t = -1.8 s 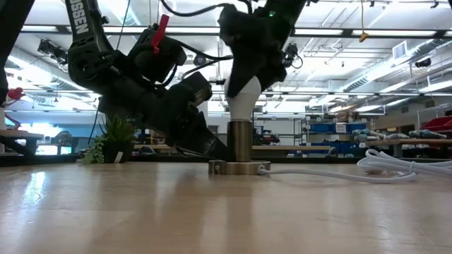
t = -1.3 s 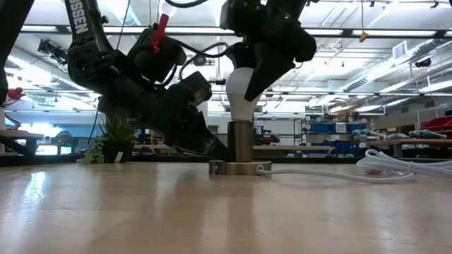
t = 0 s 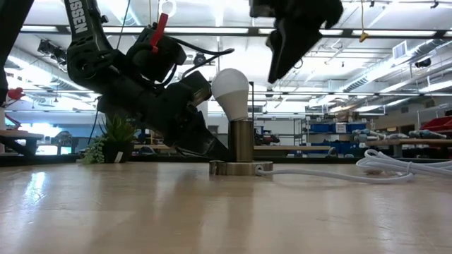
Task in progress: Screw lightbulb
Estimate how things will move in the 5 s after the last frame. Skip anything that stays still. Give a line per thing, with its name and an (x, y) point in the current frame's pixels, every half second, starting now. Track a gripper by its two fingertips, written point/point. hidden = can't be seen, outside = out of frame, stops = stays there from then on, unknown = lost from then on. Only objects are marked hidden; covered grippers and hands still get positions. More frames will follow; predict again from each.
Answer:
white lightbulb: (232, 97) (232, 97) (232, 97) (232, 97) (232, 98) (232, 98) (232, 98) (233, 90) (239, 78) (267, 117) (271, 132)
robot's right gripper: (278, 77)/(271, 82) (254, 98)/(253, 105) (249, 100)/(254, 108) (244, 92)/(248, 103) (244, 93)/(246, 103) (243, 91)/(246, 104) (223, 108)/(228, 116) (223, 111)/(227, 114) (230, 83)/(234, 90) (265, 130)/(271, 136) (271, 141)/(278, 146)

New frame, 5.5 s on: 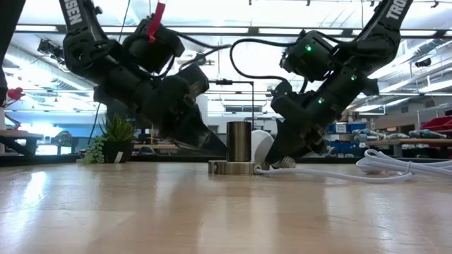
white lightbulb: (266, 150) (267, 151) (268, 152) (268, 154) (285, 154) (297, 154) (300, 154) (289, 154) (278, 154) (266, 154) (267, 154)
robot's left gripper: (227, 150)/(227, 150) (221, 137)/(221, 137) (218, 119)/(218, 119) (217, 68)/(217, 68) (213, 49)/(212, 49) (214, 34)/(214, 34) (179, 21)/(179, 21) (140, 34)/(140, 34) (118, 29)/(118, 29) (115, 44)/(115, 44) (126, 60)/(126, 60)
robot's right gripper: (266, 163)/(273, 167) (263, 161)/(274, 166) (262, 138)/(273, 146) (271, 92)/(272, 97) (288, 67)/(288, 67) (318, 56)/(318, 56) (343, 43)/(343, 43) (358, 24)/(357, 25) (373, 17)/(373, 17) stops

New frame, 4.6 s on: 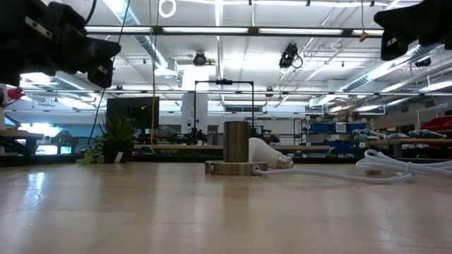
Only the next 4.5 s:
white lightbulb: (266, 154) (268, 154) (279, 154) (288, 154) (294, 154) (282, 154) (270, 154) (267, 154) (270, 154) (282, 154)
robot's left gripper: (118, 47)/(118, 47) (126, 67)/(126, 67) (127, 58)/(127, 58) (125, 59)/(125, 59) (127, 81)/(127, 81) (132, 86)/(132, 86) stops
robot's right gripper: (374, 19)/(374, 19) (371, 26)/(371, 26) (361, 55)/(361, 55) (358, 53)/(358, 53) (353, 68)/(353, 68) stops

